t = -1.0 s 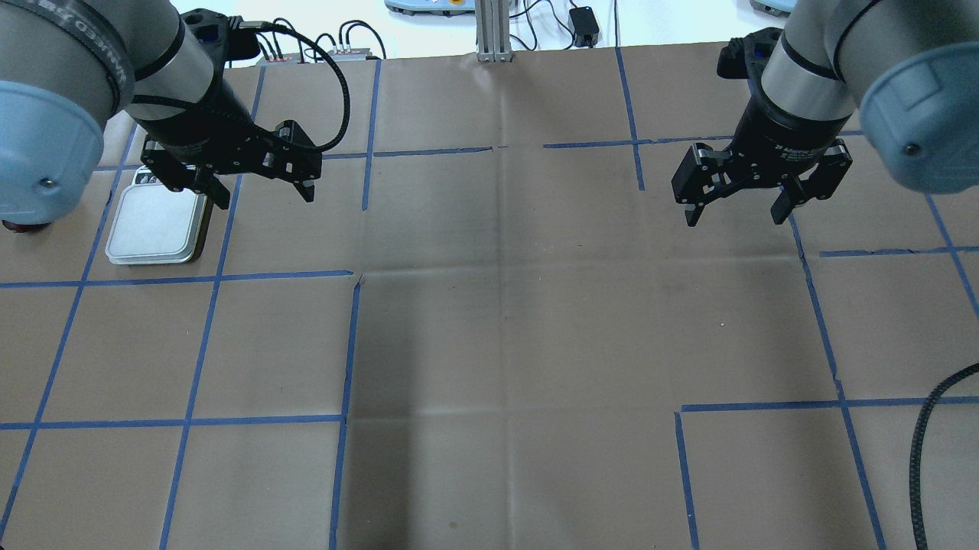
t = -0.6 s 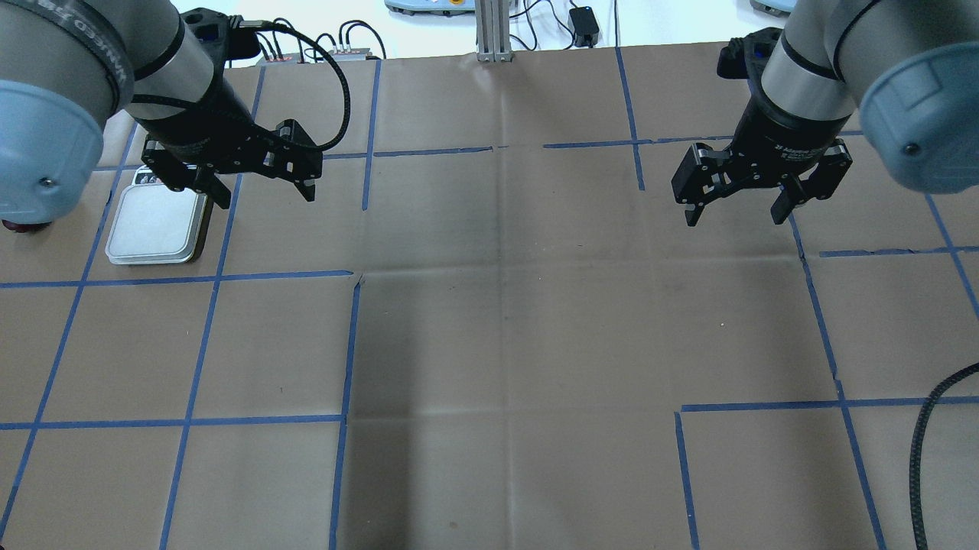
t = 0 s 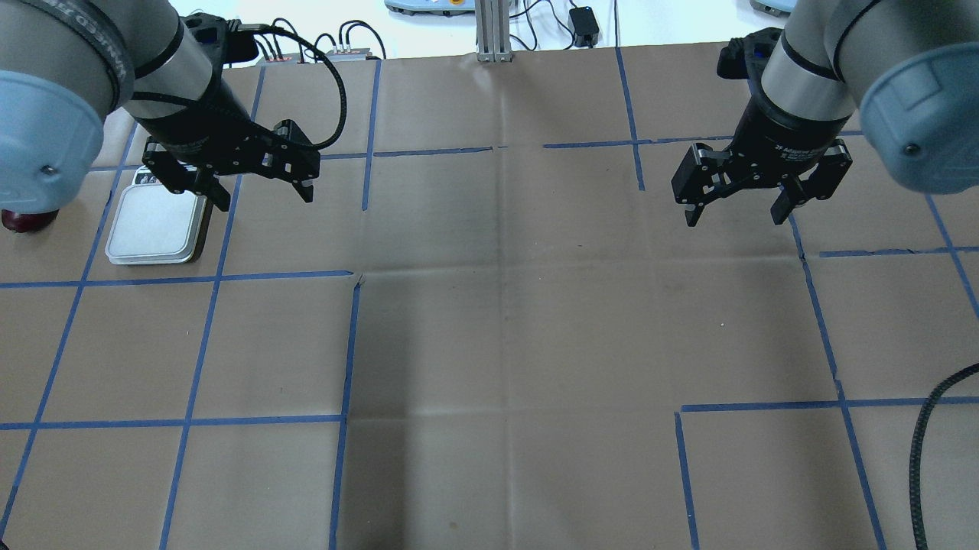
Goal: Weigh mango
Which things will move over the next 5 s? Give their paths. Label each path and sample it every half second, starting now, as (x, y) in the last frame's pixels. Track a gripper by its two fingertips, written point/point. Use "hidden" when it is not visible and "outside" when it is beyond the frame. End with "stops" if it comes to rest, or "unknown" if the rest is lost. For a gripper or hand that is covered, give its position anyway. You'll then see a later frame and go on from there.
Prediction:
red and yellow mango: (32, 202) (32, 202) (32, 202) (32, 202) (32, 202) (32, 202) (32, 202) (28, 199) (23, 187) (53, 173) (122, 172)
robot's left gripper: (231, 205)/(306, 197) (102, 196)/(172, 185) outside/(2, 185) outside outside outside/(29, 214) (7, 215)/(45, 217) (11, 213)/(41, 215) outside/(19, 200) (30, 190)/(63, 186) (114, 187)/(148, 180)

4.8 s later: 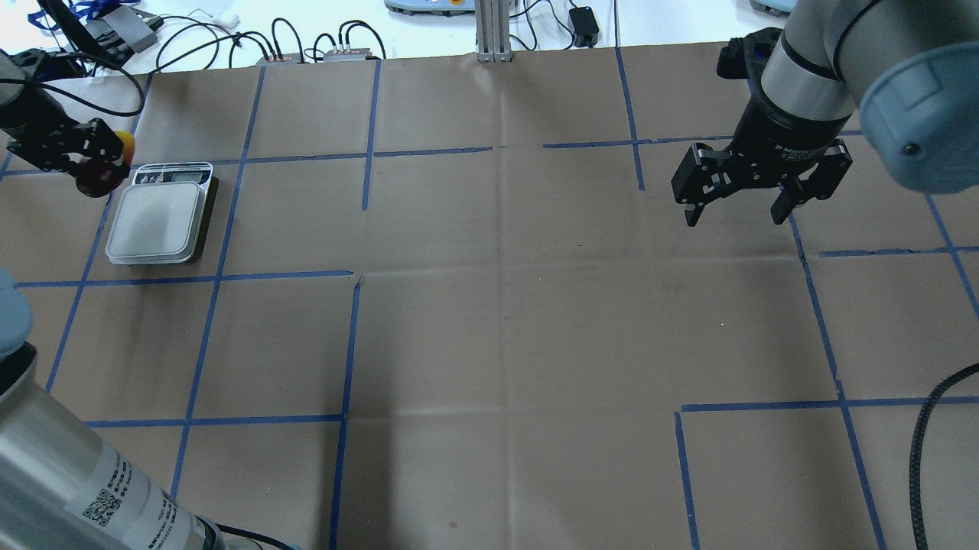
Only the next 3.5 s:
red and yellow mango: (106, 163) (144, 185) (156, 200) stops
robot's left gripper: (88, 182)/(123, 176) (132, 202)/(165, 195) (132, 211)/(169, 204) (83, 183)/(137, 176) (84, 153)/(151, 140) (183, 162)/(256, 146) (246, 208)/(320, 200) (236, 210)/(311, 208)

